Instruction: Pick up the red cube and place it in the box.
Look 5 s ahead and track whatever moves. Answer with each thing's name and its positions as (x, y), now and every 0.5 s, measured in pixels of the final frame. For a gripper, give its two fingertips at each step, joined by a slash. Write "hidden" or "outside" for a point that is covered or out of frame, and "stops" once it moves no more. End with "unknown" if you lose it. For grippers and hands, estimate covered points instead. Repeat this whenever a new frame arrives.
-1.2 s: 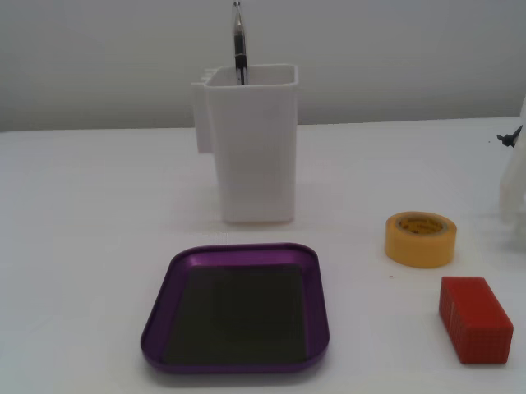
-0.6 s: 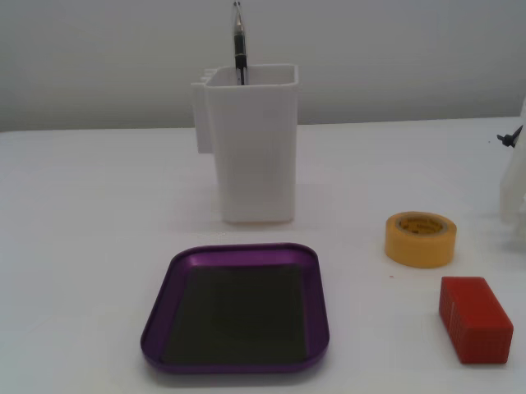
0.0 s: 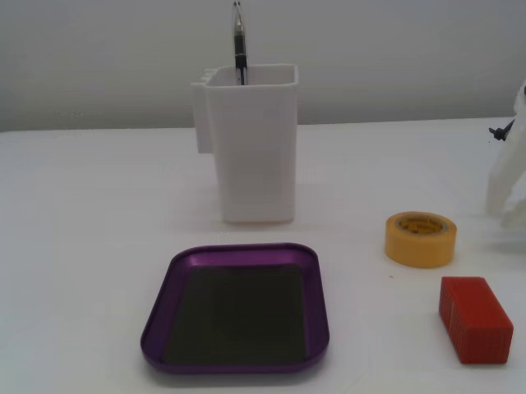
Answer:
red block: (475, 319) (475, 319) (475, 319) (475, 319) (475, 319) (475, 319) (462, 307) (399, 245) (335, 183) (293, 225) (281, 303)
white robot gripper: (491, 215)/(504, 227) (463, 193)/(476, 207) (443, 114)/(473, 132) (398, 173)/(500, 193) (407, 242)/(518, 259) (414, 298)/(522, 309) (408, 310)/(511, 323) (352, 245)/(442, 265) (296, 180)/(372, 206) (257, 225)/(323, 248) (247, 310)/(308, 324)

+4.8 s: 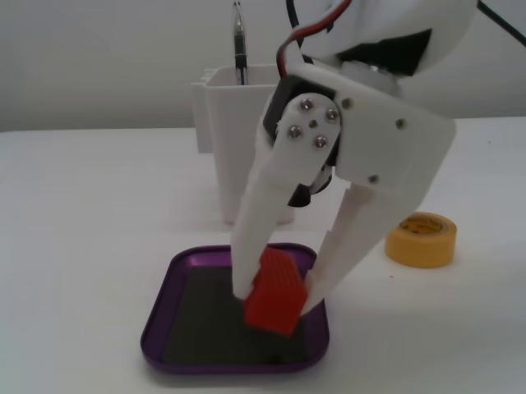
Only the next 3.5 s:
red block: (275, 291) (288, 321) (275, 299) (267, 312) stops
white robot gripper: (241, 296)/(301, 313) (256, 332)/(318, 341) (244, 305)/(299, 318) (237, 303)/(294, 317) (227, 211)/(327, 233) outside outside (446, 186)/(524, 234)

